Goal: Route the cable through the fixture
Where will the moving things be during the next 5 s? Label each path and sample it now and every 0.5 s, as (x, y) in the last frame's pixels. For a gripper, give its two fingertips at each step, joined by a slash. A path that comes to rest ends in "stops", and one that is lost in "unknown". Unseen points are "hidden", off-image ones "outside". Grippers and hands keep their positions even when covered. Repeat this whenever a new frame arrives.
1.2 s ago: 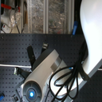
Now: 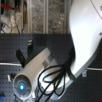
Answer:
white cable: (51, 68) (51, 69) (51, 71) (51, 71) (51, 72) (51, 72) (51, 71) (51, 70) (51, 69) stops
robot gripper: (38, 69)/(39, 67) (35, 72)/(36, 70) (29, 73)/(30, 71) (25, 73)/(26, 71) (24, 72)/(25, 70) (25, 73)/(26, 71) (26, 72)/(27, 70) (27, 70)/(28, 68) (29, 67)/(29, 65) (30, 65)/(30, 63) (30, 64)/(30, 62)

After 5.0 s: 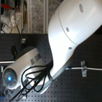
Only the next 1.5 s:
robot gripper: (30, 64)/(30, 62) (30, 63)/(30, 60) (30, 62)/(30, 59) (30, 61)/(30, 58)

